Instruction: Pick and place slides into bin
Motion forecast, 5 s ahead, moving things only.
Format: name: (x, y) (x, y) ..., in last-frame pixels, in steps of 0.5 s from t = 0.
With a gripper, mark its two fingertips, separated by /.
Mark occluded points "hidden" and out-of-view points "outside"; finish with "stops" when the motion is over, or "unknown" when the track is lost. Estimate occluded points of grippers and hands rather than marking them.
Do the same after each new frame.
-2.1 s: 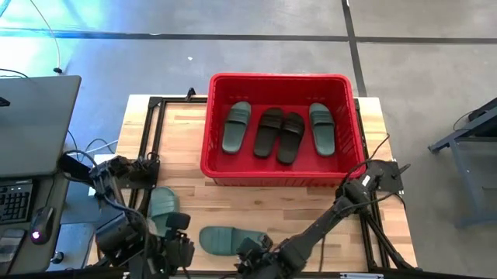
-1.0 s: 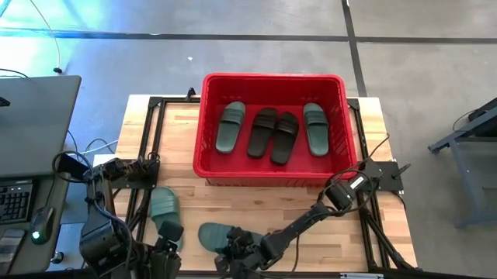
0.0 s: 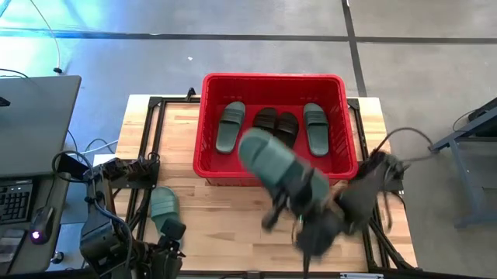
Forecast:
green slide sandal: (283, 166) (261, 129) (252, 142) (253, 145) (250, 156) (243, 161) stops
robot's left gripper: (184, 257)/(179, 267) (188, 253)/(184, 264) (190, 256)/(187, 267) (190, 256)/(187, 267) (191, 255)/(188, 266) (191, 256)/(188, 267) (184, 262)/(180, 272) (172, 249)/(170, 258) (171, 242)/(169, 250) (168, 236)/(167, 244) (162, 218)/(162, 225)
robot's right gripper: (259, 178)/(259, 178) (243, 132)/(243, 132) (232, 144)/(232, 144) (235, 148)/(235, 148) (233, 162)/(235, 159) (234, 164)/(240, 158) (235, 156)/(239, 152) (241, 159)/(243, 153) (253, 210)/(253, 202) (261, 228)/(262, 220) (261, 225)/(263, 218)

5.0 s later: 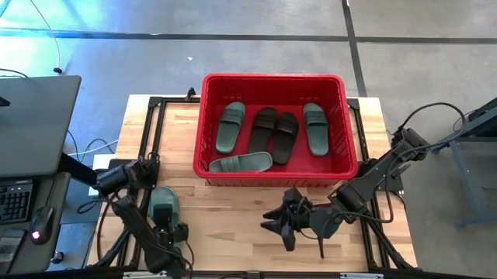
green slide sandal: (166, 219) (166, 219) (166, 219) (166, 219) (166, 219) (166, 218) (165, 217) (171, 225) (188, 244) (213, 236) (250, 190)
robot's left gripper: (162, 218)/(162, 225) (163, 207)/(163, 213) (162, 208)/(162, 209) (167, 218)/(167, 219) (167, 221)/(167, 222) (172, 223)/(171, 233) (177, 211)/(176, 220) (169, 202)/(169, 209) (175, 216)/(175, 217) (217, 232)/(217, 232) (250, 166)/(250, 166)
robot's right gripper: (261, 225)/(263, 218) (260, 225)/(262, 217) (260, 225)/(262, 217) (260, 225)/(262, 217) (260, 224)/(262, 217) (260, 224)/(262, 217) (260, 224)/(262, 217) (260, 225)/(262, 217) (261, 225)/(262, 217) (260, 215)/(262, 207) (280, 186)/(281, 177)

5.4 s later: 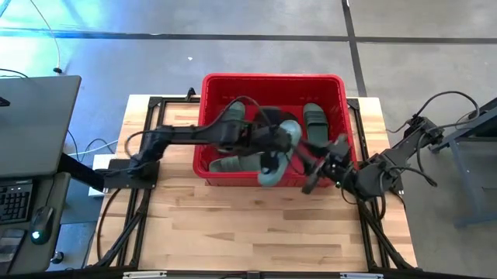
robot's left gripper: (281, 133)/(281, 133) (290, 127)/(290, 127) (299, 143)/(298, 143) (293, 142)/(289, 151) (275, 136)/(271, 151) (231, 148)/(227, 165) (200, 152)/(196, 169) (178, 137)/(177, 154) (181, 149)/(178, 166) (187, 163)/(184, 178) (192, 173)/(188, 188)
robot's right gripper: (291, 150)/(296, 143) (307, 125)/(315, 120) (306, 121)/(314, 116) (291, 137)/(297, 131) (279, 185)/(279, 176) (290, 215)/(285, 204) (317, 197)/(310, 188) (326, 192)/(320, 184) (325, 189)/(319, 181) (323, 190)/(318, 182) (315, 185)/(311, 177)

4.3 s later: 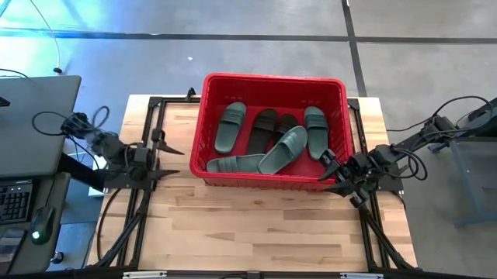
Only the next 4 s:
robot's left gripper: (184, 155)/(181, 171) (191, 170)/(187, 184) (191, 180)/(186, 194) (182, 199)/(173, 211) stops
robot's right gripper: (325, 189)/(319, 181) (317, 185)/(313, 177) (311, 189)/(307, 181) (305, 195)/(302, 187) stops

